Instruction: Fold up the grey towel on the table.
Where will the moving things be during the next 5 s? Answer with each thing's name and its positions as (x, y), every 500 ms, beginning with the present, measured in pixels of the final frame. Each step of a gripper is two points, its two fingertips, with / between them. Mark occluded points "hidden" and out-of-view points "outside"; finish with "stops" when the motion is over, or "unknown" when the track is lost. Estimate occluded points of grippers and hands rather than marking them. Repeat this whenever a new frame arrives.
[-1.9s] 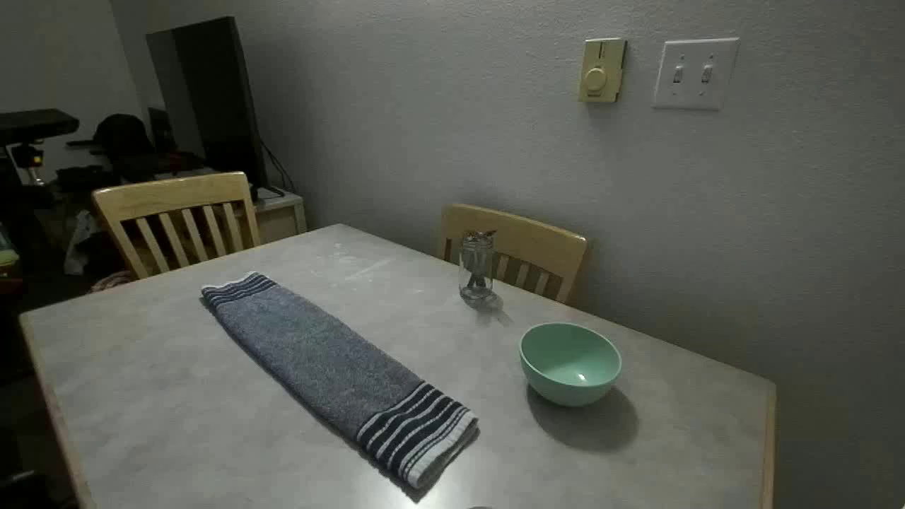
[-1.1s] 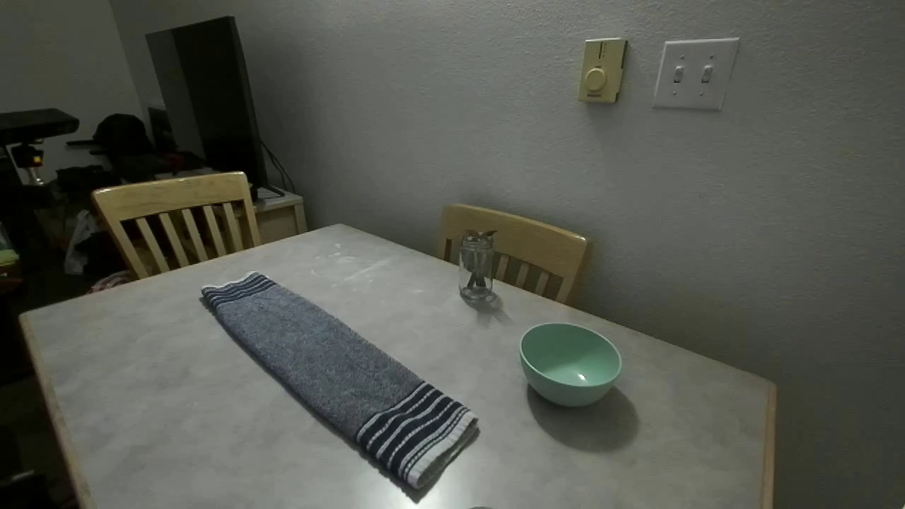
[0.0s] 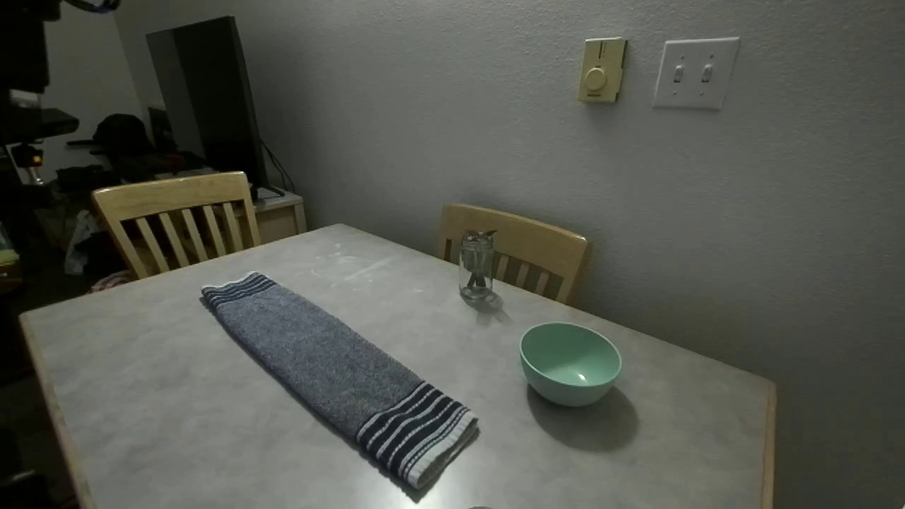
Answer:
gripper: (32, 131)/(11, 126) (170, 167)/(127, 151) (176, 167)/(133, 151) (234, 185)/(193, 170) (259, 209)/(220, 192) (257, 208)/(229, 193) (264, 232)/(241, 221) (267, 231)/(244, 220) (263, 230)/(242, 223) (262, 246)/(241, 243) (263, 250)/(242, 247)

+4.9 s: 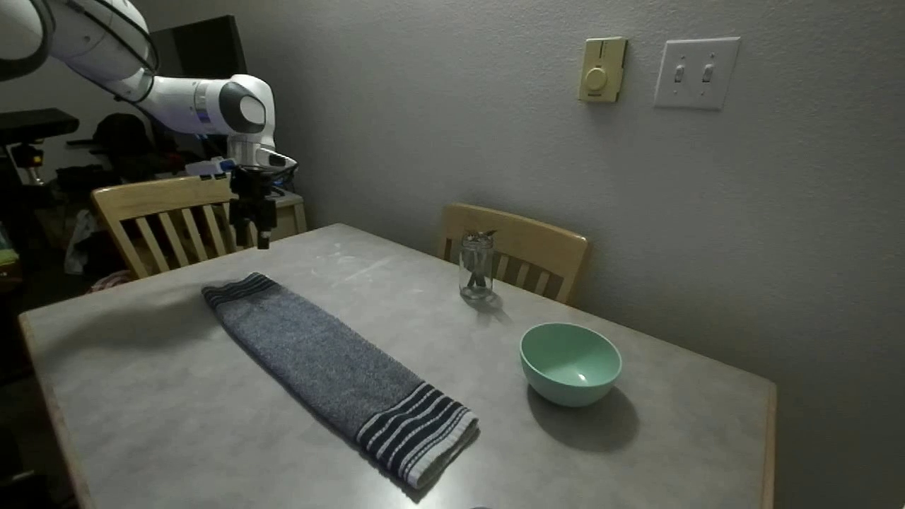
gripper: (264, 248)/(244, 244) (255, 264)/(234, 261) (237, 274)/(216, 273) (234, 274)/(213, 274) (232, 286)/(211, 286) (238, 284)/(220, 283) (241, 283)/(228, 282) (238, 283)/(228, 282) (238, 284)/(235, 284) (235, 291)/(234, 291) (244, 288)/(243, 288)

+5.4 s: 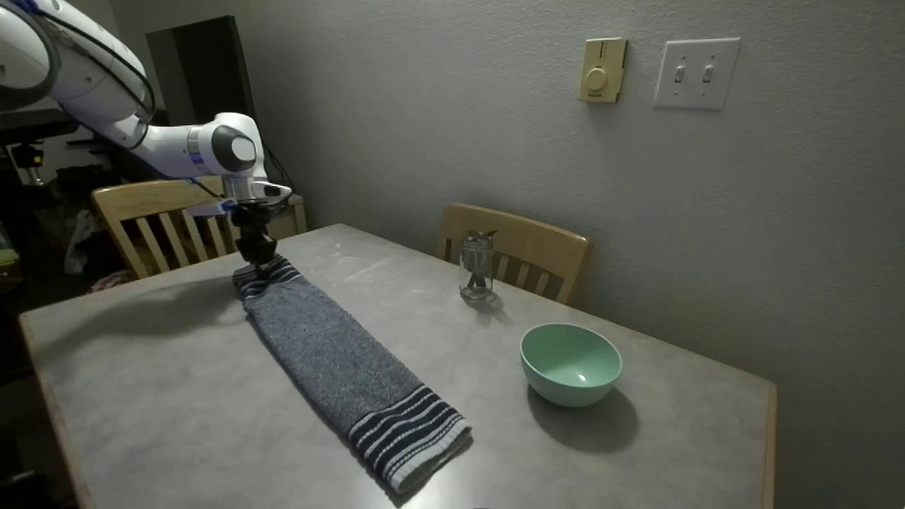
grey striped towel: (346, 370) (352, 368) (336, 358) (324, 355) (314, 355) (311, 354) (314, 352) (319, 351) (324, 354) (333, 358) (347, 369)
gripper: (264, 278)/(262, 277) (285, 263)/(282, 263) (253, 249)/(249, 249) (212, 251)/(207, 250) (207, 253)/(202, 252) (205, 252)/(201, 251) (225, 239)/(220, 238) (252, 233)/(248, 232) (261, 249)/(255, 248) (283, 257)/(277, 256) (307, 282)/(300, 282)

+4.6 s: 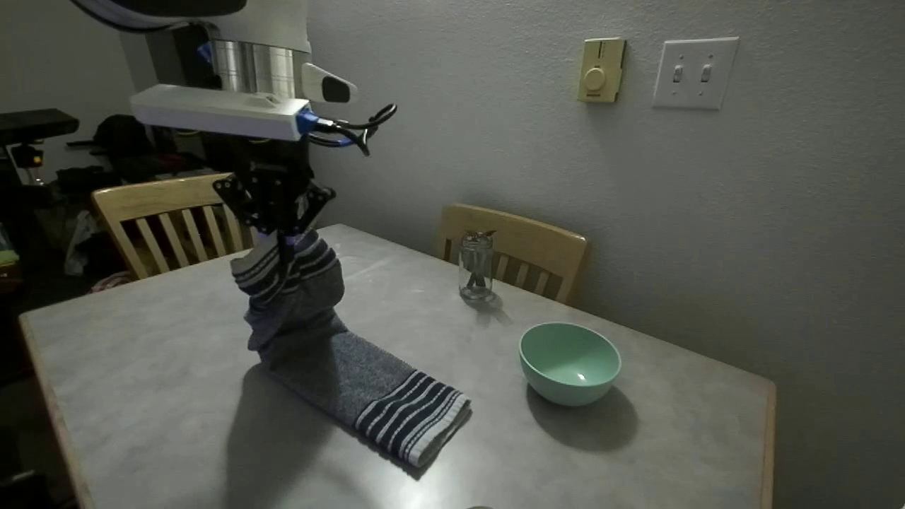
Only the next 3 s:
grey striped towel: (335, 359) (350, 371) (359, 380) (367, 390) (369, 402) (371, 414) (372, 423)
gripper: (288, 260)/(282, 260) (314, 292)/(306, 291) (354, 342)/(347, 341) (383, 338)/(372, 337) (424, 316)/(373, 309) (435, 282)/(363, 275) (402, 247)/(338, 239)

